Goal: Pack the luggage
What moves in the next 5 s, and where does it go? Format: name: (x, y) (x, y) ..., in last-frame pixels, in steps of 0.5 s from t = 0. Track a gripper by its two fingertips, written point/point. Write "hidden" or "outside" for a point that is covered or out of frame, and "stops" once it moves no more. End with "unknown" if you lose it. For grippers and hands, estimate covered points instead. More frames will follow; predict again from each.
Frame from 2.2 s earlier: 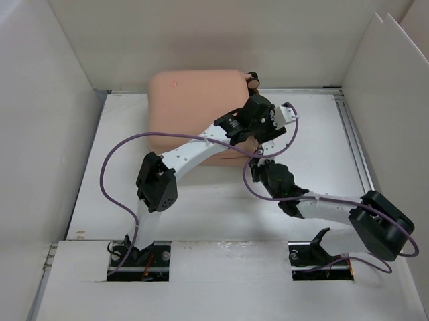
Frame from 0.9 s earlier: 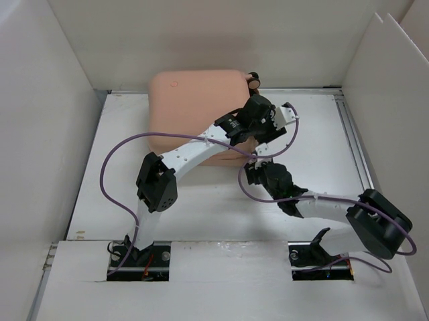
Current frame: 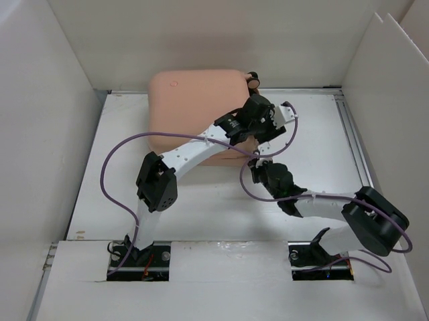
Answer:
pink hard-shell suitcase: (204, 118) (205, 118) (206, 118) (206, 118) (206, 118) (207, 118) (210, 118) (216, 117) stops
left gripper: (262, 143)/(263, 130) (261, 145)/(263, 131) (257, 147)/(259, 128) (200, 103)/(186, 92) (157, 100)/(141, 97) (150, 109)/(137, 107) (154, 110)/(142, 108) (161, 106)/(149, 103) (164, 104)/(151, 100) stops
right gripper: (249, 162)/(253, 160) (253, 162)/(257, 159) (262, 164)/(269, 158) (284, 136)/(292, 132) (268, 120)/(271, 109) (260, 119)/(261, 107) (259, 122)/(263, 109) (262, 125)/(271, 110) (269, 139)/(276, 125) (273, 148)/(275, 135) (271, 149)/(273, 135)

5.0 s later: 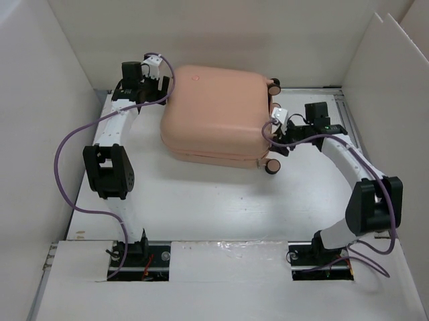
pink hard-shell suitcase: (219, 117) (221, 117) (230, 121) (228, 118) (231, 115) (232, 115) (232, 115) (230, 115) (225, 114) (215, 114) (203, 115)
left gripper: (164, 104)/(151, 100) (166, 105)/(154, 102) (175, 108)/(162, 103) (175, 107)/(161, 101) (205, 115)/(195, 95) (254, 140)/(254, 110) (277, 159)/(280, 134) (280, 153)/(282, 135) (278, 148)/(280, 133) (274, 143)/(274, 129) (267, 137)/(264, 124)
right gripper: (271, 148)/(273, 135) (269, 153)/(273, 139) (270, 161)/(277, 150) (271, 155)/(278, 144) (303, 166)/(304, 150) (308, 174)/(306, 156) (304, 179)/(301, 165) (298, 172)/(296, 160) (284, 136)/(284, 126) (268, 105)/(271, 97) (270, 131)/(271, 126)

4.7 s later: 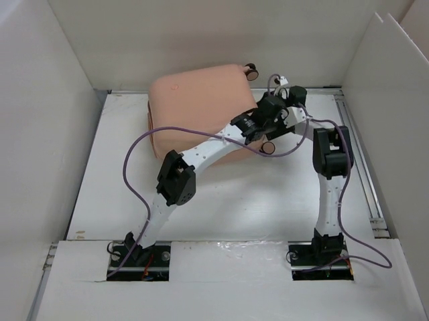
pink hard-shell suitcase: (206, 115) (201, 116) (201, 116) (201, 116) (201, 116) (201, 116) (201, 116) (198, 116) (195, 120) (193, 128) (194, 131)
left gripper: (269, 138)/(267, 126) (266, 136)/(262, 123) (266, 136)/(262, 123) (266, 136)/(262, 123) (266, 136)/(262, 123) (266, 136)/(262, 123) (265, 135)/(261, 122) (262, 137)/(259, 125) (252, 144)/(251, 131) (225, 163)/(231, 148) (205, 178)/(215, 164)
right gripper: (259, 104)/(263, 97) (276, 147)/(275, 143) (256, 157)/(256, 153) (254, 155)/(255, 152) (253, 153)/(254, 150) (253, 151)/(254, 149) (257, 149)/(257, 146) (259, 142)/(260, 140) (261, 136)/(261, 133) (254, 132)/(255, 129) (257, 123)/(258, 118)

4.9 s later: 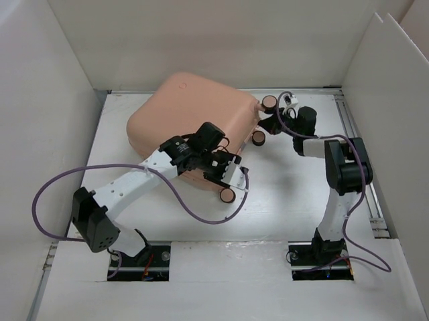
pink hard-shell suitcase: (194, 131) (189, 128) (187, 126) (187, 124) (189, 121) (194, 119) stops
left gripper: (206, 178)/(216, 165) (200, 176)/(210, 163) (183, 143)/(174, 130) (148, 139)/(135, 132) (125, 132)/(114, 131) (168, 119)/(163, 115) (244, 143)/(246, 130) (252, 148)/(245, 129) (261, 147)/(241, 122) (257, 146)/(241, 124) (257, 146)/(241, 124)
right gripper: (258, 124)/(259, 122) (253, 113)/(256, 102) (251, 113)/(253, 97) (250, 113)/(252, 97) (252, 119)/(254, 105) (256, 138)/(257, 125) (255, 148)/(256, 139) (254, 153)/(256, 148) (257, 156)/(259, 151) stops

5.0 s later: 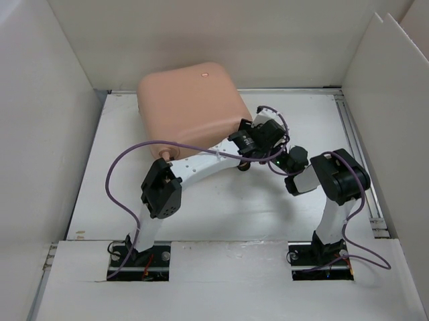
pink hard-shell suitcase: (194, 118) (192, 118) (190, 115) (186, 112) (181, 111) (179, 111) (180, 111) (180, 111) (186, 109) (193, 107) (194, 108)
left gripper: (257, 146)/(241, 124) (251, 148)/(235, 125) (242, 152)/(230, 133) (232, 156)/(222, 141) (217, 164)/(207, 151) (214, 164)/(203, 150) (219, 158)/(208, 140) (218, 163)/(207, 143) (203, 175)/(195, 159) (205, 171)/(195, 154) (230, 156)/(214, 132)
right gripper: (258, 156)/(259, 151) (259, 152)/(261, 148) (253, 142)/(254, 137) (246, 129)/(246, 125) (235, 113)/(236, 111) (234, 117)/(235, 114) (235, 117)/(235, 114) (235, 117)/(235, 114) (238, 108)/(239, 105) (243, 103)/(243, 100) (245, 109)/(246, 106)

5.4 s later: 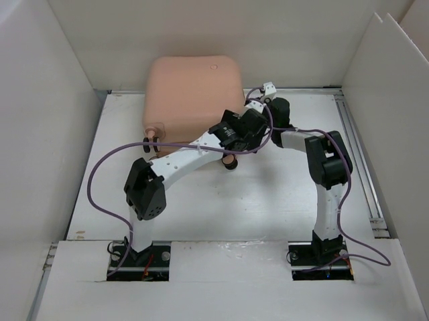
pink hard-shell suitcase: (194, 108) (194, 108) (193, 108) (192, 109) (192, 109) (189, 112) (181, 117) (172, 119) (166, 118) (158, 122) (158, 121)
left gripper: (248, 144)/(227, 116) (239, 149)/(221, 126) (223, 158)/(213, 144) (204, 166)/(194, 151) (198, 165)/(187, 150) (173, 148)/(158, 139) (129, 128)/(116, 131) (124, 121)/(111, 121) (155, 114)/(142, 107) (202, 132)/(191, 117) (203, 136)/(191, 120)
right gripper: (247, 113)/(247, 110) (247, 113)/(248, 111) (249, 114)/(249, 111) (254, 103)/(254, 100) (255, 90)/(255, 87) (252, 94)/(252, 92) (244, 110)/(244, 108) (232, 133)/(232, 131) (217, 154)/(217, 152) (205, 162)/(206, 160) (214, 150)/(214, 147)

